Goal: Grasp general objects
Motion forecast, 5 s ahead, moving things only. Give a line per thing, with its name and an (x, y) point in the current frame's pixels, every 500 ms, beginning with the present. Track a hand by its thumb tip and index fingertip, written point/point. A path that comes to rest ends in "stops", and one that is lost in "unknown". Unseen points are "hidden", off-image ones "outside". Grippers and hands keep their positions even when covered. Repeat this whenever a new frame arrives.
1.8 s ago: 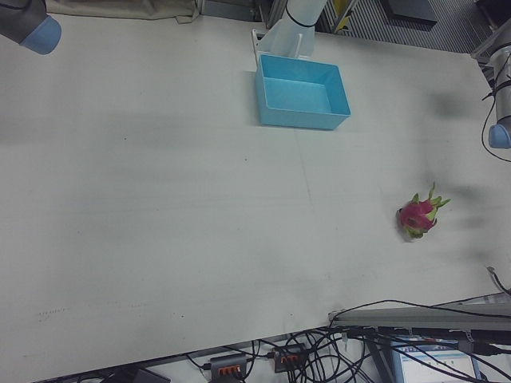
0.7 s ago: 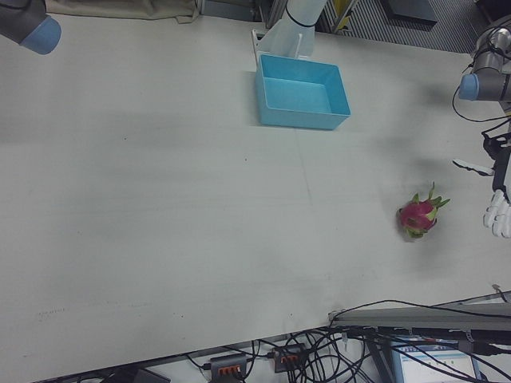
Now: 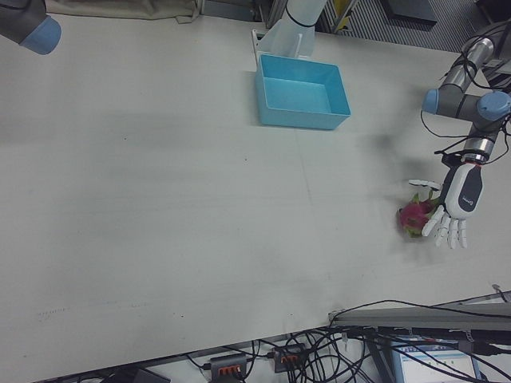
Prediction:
pink dragon fruit: (418, 215) (418, 215) (418, 214) (418, 211) (415, 211) (412, 211) (409, 212) (406, 215) (404, 215) stops
white five-fingered robot hand: (410, 182)/(424, 235) (412, 186)/(429, 241) (413, 188)/(430, 242) (413, 186)/(421, 230) (417, 191)/(423, 224) (421, 197)/(425, 219) (425, 201)/(426, 215) (413, 191)/(426, 222) (411, 183)/(424, 233) (404, 179)/(415, 236) (396, 178)/(406, 232)

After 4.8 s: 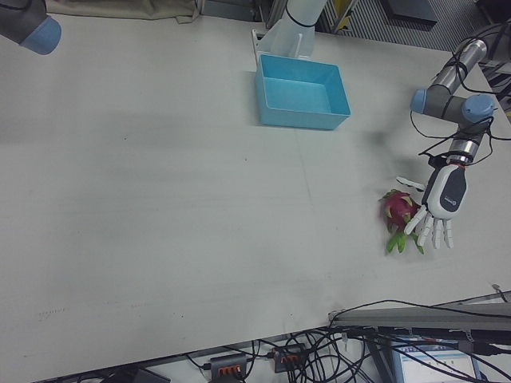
pink dragon fruit: (402, 215) (402, 215) (402, 215) (402, 215) (402, 215) (403, 215) (402, 214) (402, 214) (401, 208) (401, 203) (401, 197)
white five-fingered robot hand: (397, 178)/(406, 233) (396, 178)/(404, 231) (394, 177)/(403, 229) (394, 178)/(401, 228) (397, 180)/(401, 227) (399, 182)/(402, 227) (398, 182)/(401, 227) (397, 181)/(399, 226) (397, 179)/(397, 219) (396, 177)/(395, 213) (396, 175)/(393, 206)

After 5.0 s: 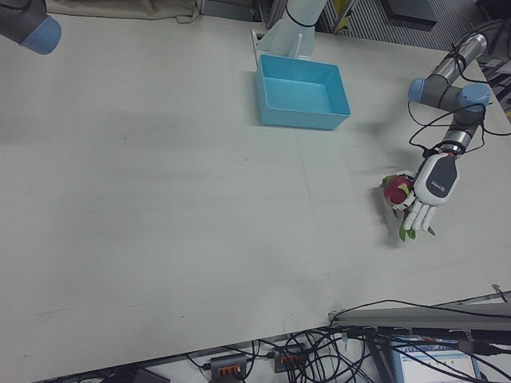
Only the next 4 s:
pink dragon fruit: (401, 197) (386, 170) (368, 141) (355, 115) (348, 94) (342, 72) (337, 65) (332, 60) (330, 57)
white five-fingered robot hand: (396, 175)/(393, 206) (387, 148)/(375, 178) (374, 117)/(355, 148) (365, 91)/(341, 122) (360, 71)/(334, 100) (355, 50)/(328, 78) (352, 41)/(322, 71) (348, 34)/(316, 67) (347, 30)/(313, 65)

